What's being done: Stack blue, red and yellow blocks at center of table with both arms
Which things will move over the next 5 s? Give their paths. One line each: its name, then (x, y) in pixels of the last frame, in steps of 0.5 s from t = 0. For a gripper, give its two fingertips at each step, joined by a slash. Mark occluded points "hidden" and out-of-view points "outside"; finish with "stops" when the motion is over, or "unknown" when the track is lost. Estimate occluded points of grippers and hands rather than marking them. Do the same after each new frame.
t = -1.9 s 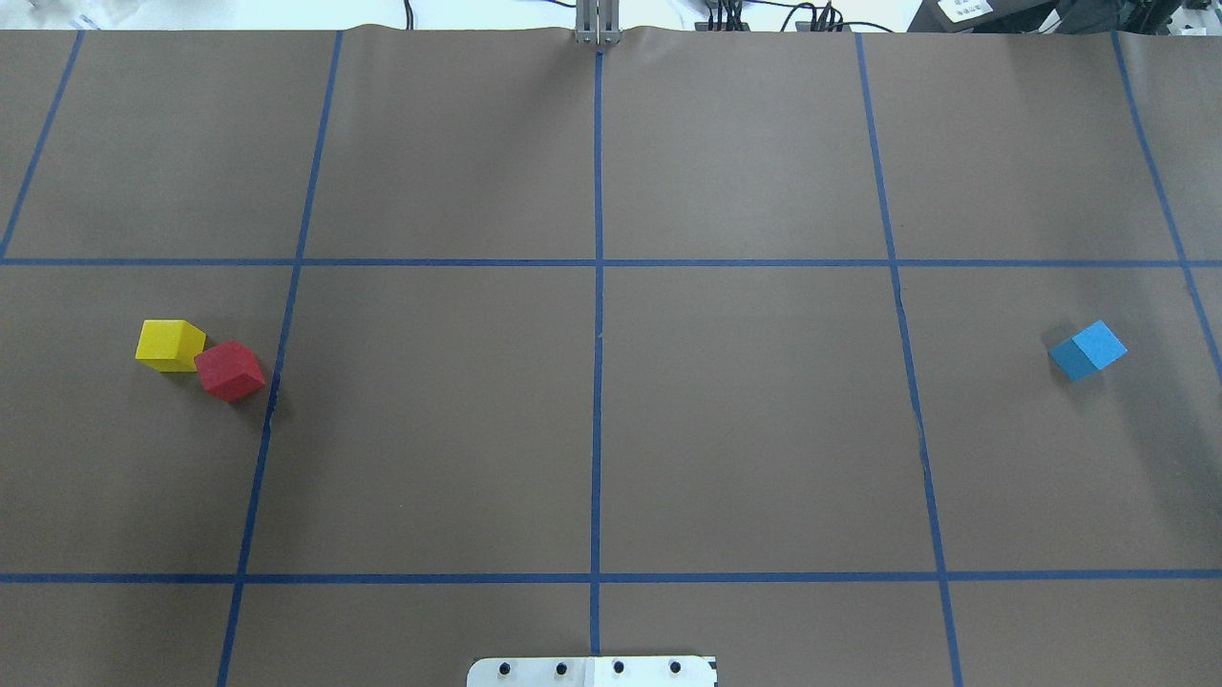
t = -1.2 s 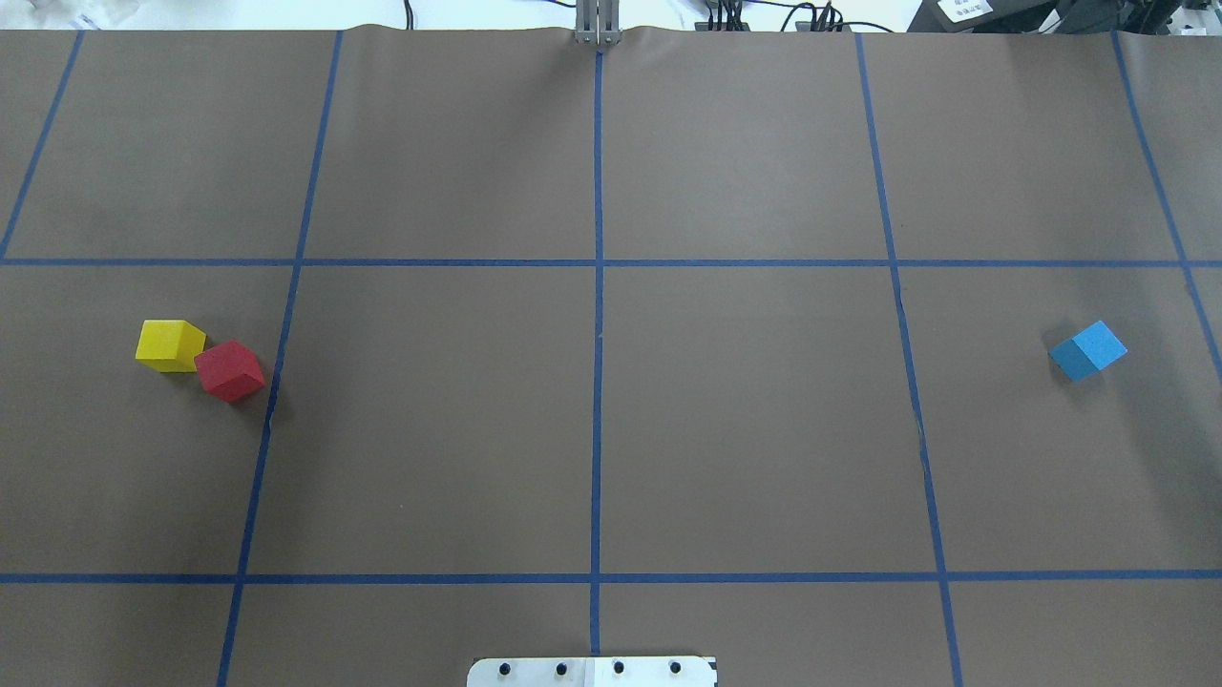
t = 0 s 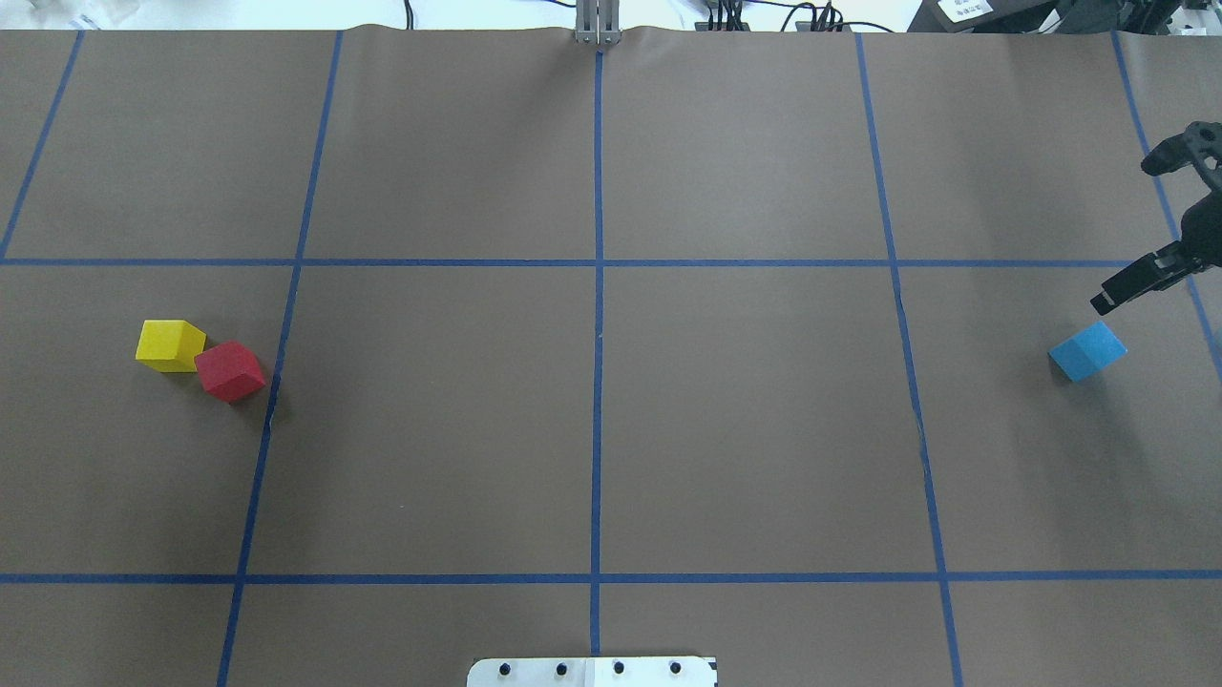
blue block: (1088, 351) (1088, 351) (1088, 351) (1087, 353) (1081, 346) (1046, 279) (882, 233) (697, 260) (625, 293) (611, 317) (597, 338)
robot's right gripper: (1100, 306)/(1155, 283) (1094, 337)/(1148, 311) (1083, 356)/(1135, 329) (1074, 366)/(1122, 339) (1069, 362)/(1099, 344) (1034, 293)/(1064, 281) (869, 222)/(908, 216) (638, 274)/(682, 271) (583, 320)/(624, 318) (588, 330)/(628, 329) (579, 344)/(619, 341)

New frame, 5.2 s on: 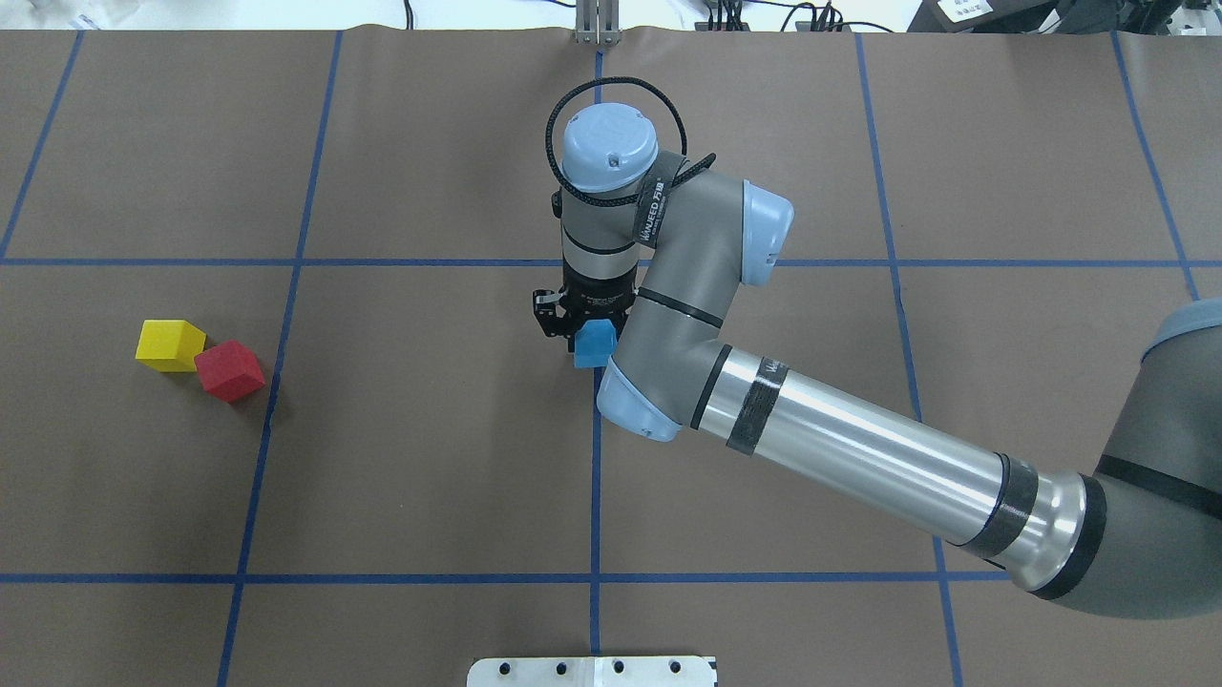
red block: (231, 370) (231, 370) (231, 370) (231, 370) (231, 370) (231, 370) (231, 370) (231, 370) (238, 371) (282, 348) (402, 299)
robot's left gripper: outside outside outside (15, 267)/(104, 245) (151, 335)/(232, 308) (171, 351)/(248, 328) (184, 370)/(260, 348) (194, 373)/(267, 353) (215, 369)/(259, 357) (242, 352)/(288, 340) (385, 288)/(435, 278)
robot's right gripper: (575, 348)/(616, 345) (559, 347)/(627, 343) (595, 259)/(668, 260) (762, 192)/(831, 186) (851, 185)/(918, 173) (865, 180)/(932, 169) (870, 179)/(937, 169) (873, 179)/(941, 169) (876, 176)/(944, 166) (887, 170)/(955, 160) (917, 165)/(985, 157)

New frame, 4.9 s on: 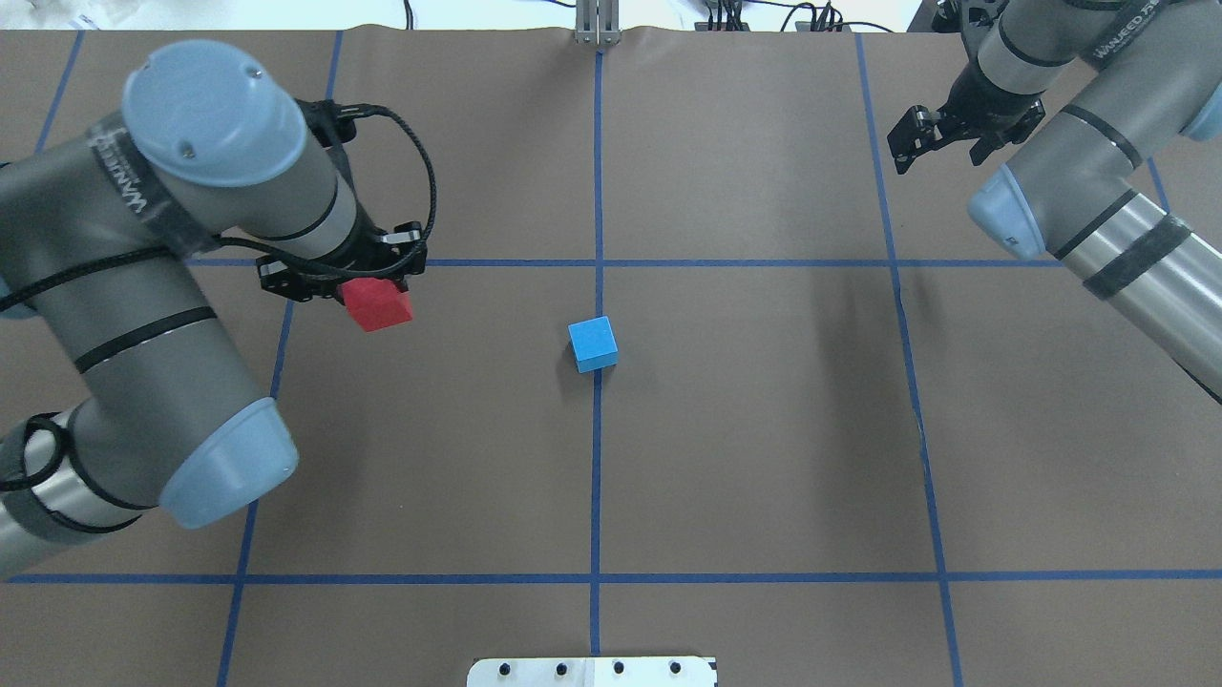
red block: (376, 300) (501, 298) (557, 307) (583, 319) (597, 326) stops
robot's left gripper: (350, 297)/(400, 286) (491, 292)/(540, 284) (539, 300)/(583, 294) (557, 317)/(600, 309) (574, 323)/(615, 311) (573, 325)/(614, 313) (573, 326)/(613, 314) (571, 327)/(612, 315) (556, 326)/(625, 308) (553, 307)/(630, 289) (360, 303)/(448, 300)
robot's right gripper: (902, 168)/(971, 160) (1052, 143)/(1119, 134) (1210, 171)/outside outside stops

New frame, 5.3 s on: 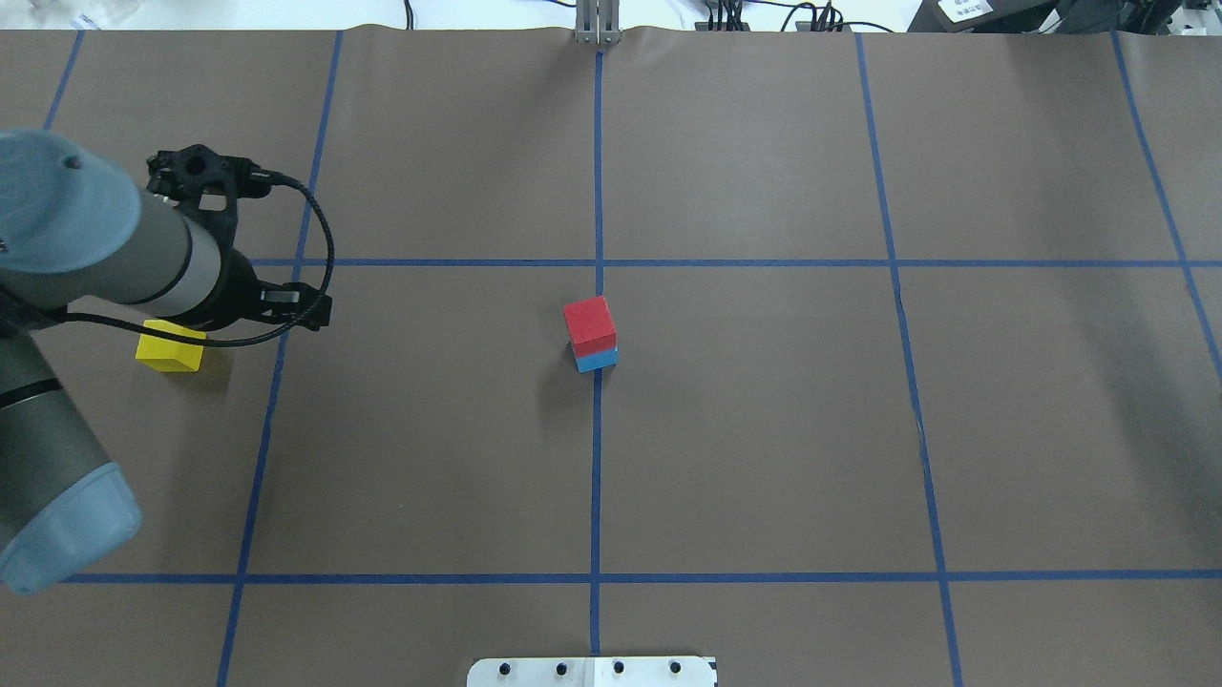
yellow block: (170, 345) (170, 345) (170, 345) (170, 346) (168, 347) (168, 347) (168, 347) (167, 347) (167, 348) (204, 315) (324, 280)
robot's left gripper: (233, 312)/(319, 319) (133, 323)/(208, 333) (106, 313)/(180, 325) (117, 311)/(190, 323) (117, 316)/(189, 327) (121, 316)/(194, 323) (127, 321)/(199, 326) (132, 335)/(200, 336) (148, 341)/(191, 341) (167, 316)/(211, 315) (293, 238)/(344, 235)

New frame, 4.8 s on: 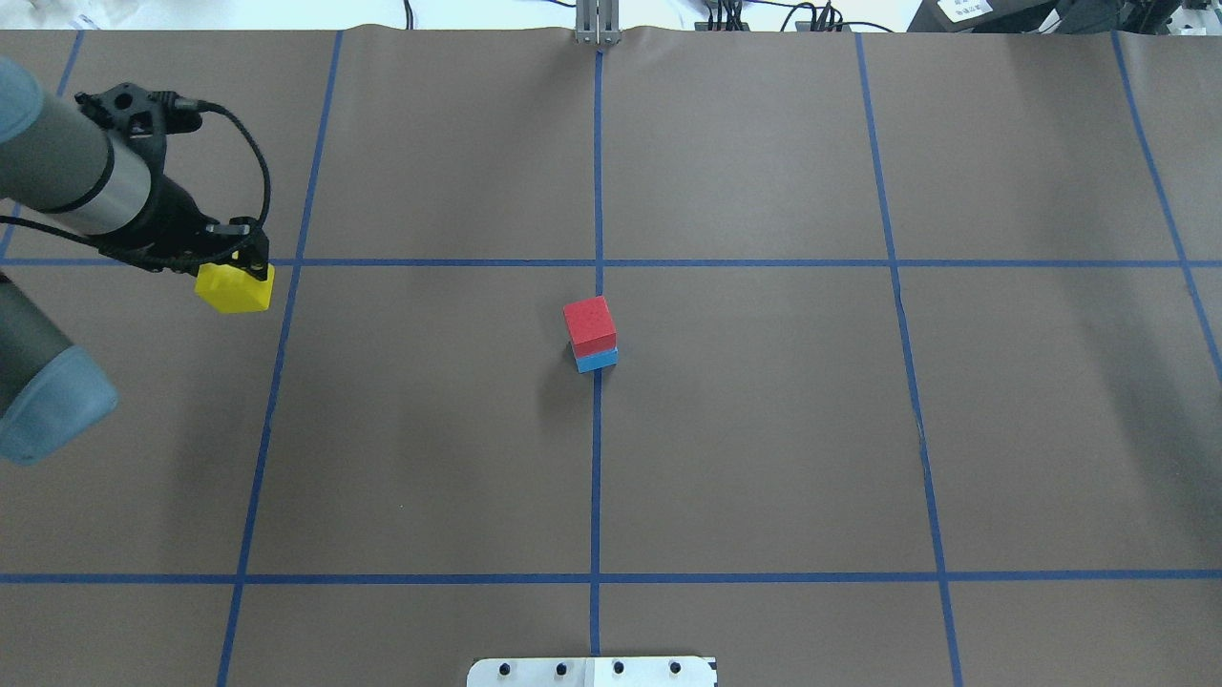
yellow block: (235, 284) (418, 276) (585, 270) (591, 284) (584, 296) (589, 308) stops
robot's left gripper: (218, 274)/(265, 272) (403, 239)/(454, 230) (559, 269)/(605, 257) (563, 285)/(607, 273) (555, 298)/(599, 286) (563, 311)/(606, 300) (568, 312)/(611, 301) (567, 311)/(610, 300) (568, 312)/(611, 299) (551, 307)/(623, 286) (547, 292)/(623, 269)

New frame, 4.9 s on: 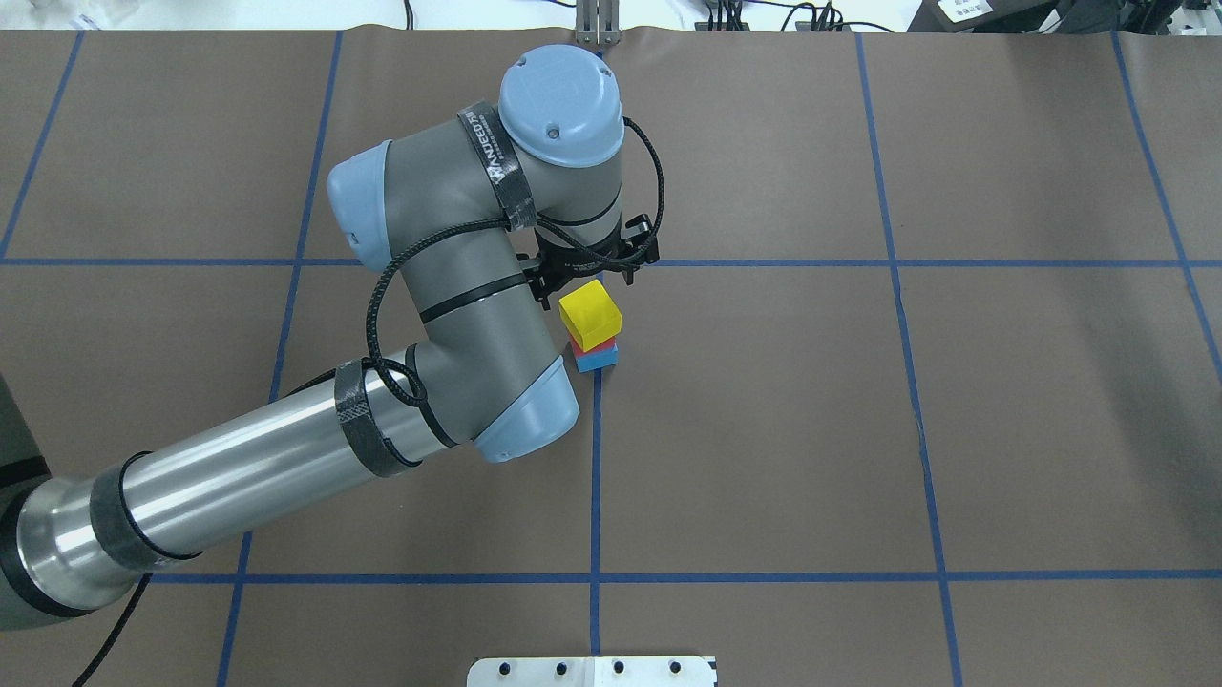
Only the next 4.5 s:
robot's left gripper: (549, 299)/(625, 277) (440, 277)/(524, 263) (136, 250)/(224, 266) outside outside outside outside outside stops

